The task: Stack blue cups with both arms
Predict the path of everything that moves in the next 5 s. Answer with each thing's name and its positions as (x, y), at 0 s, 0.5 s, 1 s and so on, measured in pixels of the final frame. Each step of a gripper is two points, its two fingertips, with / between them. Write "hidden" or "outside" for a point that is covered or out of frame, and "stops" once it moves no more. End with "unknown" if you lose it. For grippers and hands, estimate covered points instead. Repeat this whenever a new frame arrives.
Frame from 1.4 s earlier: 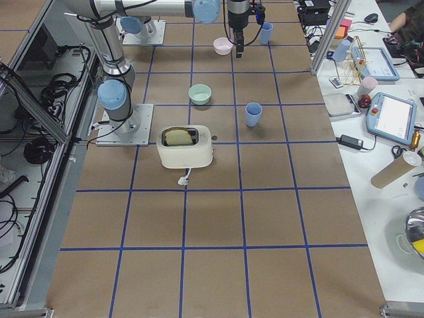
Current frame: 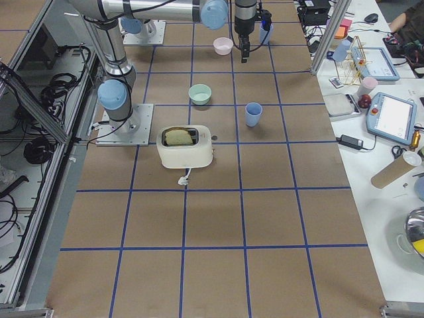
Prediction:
blue cup: (253, 115) (253, 115) (253, 115) (253, 115) (253, 114) (254, 111) (257, 104) (260, 91) (259, 74) (255, 62) (251, 49)
blue cup: (266, 33) hidden hidden (266, 33) (263, 41) (262, 47) hidden hidden (249, 64) stops
left gripper: (244, 62)/(244, 58) (260, 98)/(259, 92) (258, 111)/(258, 105) (255, 122)/(255, 115) (254, 122)/(254, 117) (255, 117)/(255, 114) (259, 110)/(259, 107) (261, 96)/(261, 94) (260, 79)/(260, 77) (256, 66)/(256, 63) (251, 52)/(251, 50)
right gripper: outside (262, 17)/(261, 13) (264, 24)/(263, 20) (266, 31)/(266, 27) (265, 40)/(264, 37) (260, 50)/(260, 47) (254, 58)/(254, 54) (249, 51)/(249, 47) (246, 38)/(246, 34) outside outside

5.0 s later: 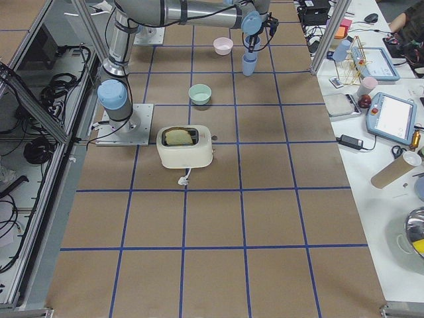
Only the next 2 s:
blue cup: (251, 48) (251, 52) (250, 55) stops
left gripper: (251, 52)/(251, 50) (252, 54)/(252, 51) (252, 57)/(252, 53) (249, 57)/(249, 53) (242, 56)/(242, 51)

